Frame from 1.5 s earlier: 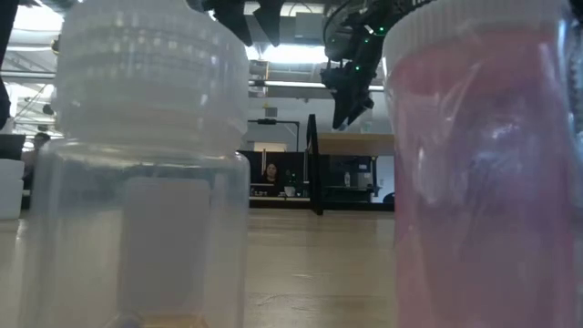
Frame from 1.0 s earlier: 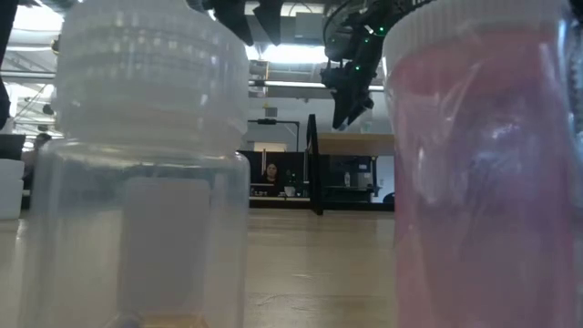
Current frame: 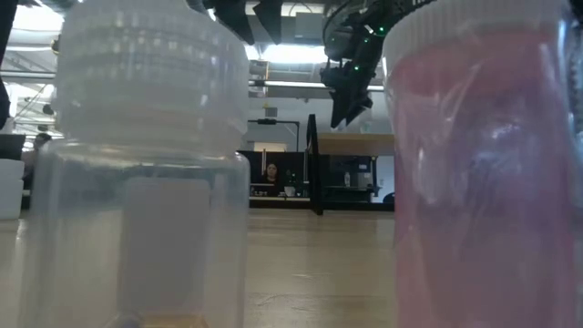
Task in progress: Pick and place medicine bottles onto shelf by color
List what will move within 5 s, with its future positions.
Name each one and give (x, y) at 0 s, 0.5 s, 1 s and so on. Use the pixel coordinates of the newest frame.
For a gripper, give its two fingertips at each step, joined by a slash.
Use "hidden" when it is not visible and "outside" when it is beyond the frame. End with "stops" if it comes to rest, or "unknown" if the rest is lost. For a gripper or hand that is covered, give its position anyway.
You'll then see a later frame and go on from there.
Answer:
right gripper: (332, 128)/(346, 125) (336, 119)/(347, 117) (340, 111)/(347, 109) (343, 107)/(346, 106) (341, 124)/(344, 123) (340, 125)/(343, 124) (342, 109)/(345, 108) outside outside outside outside

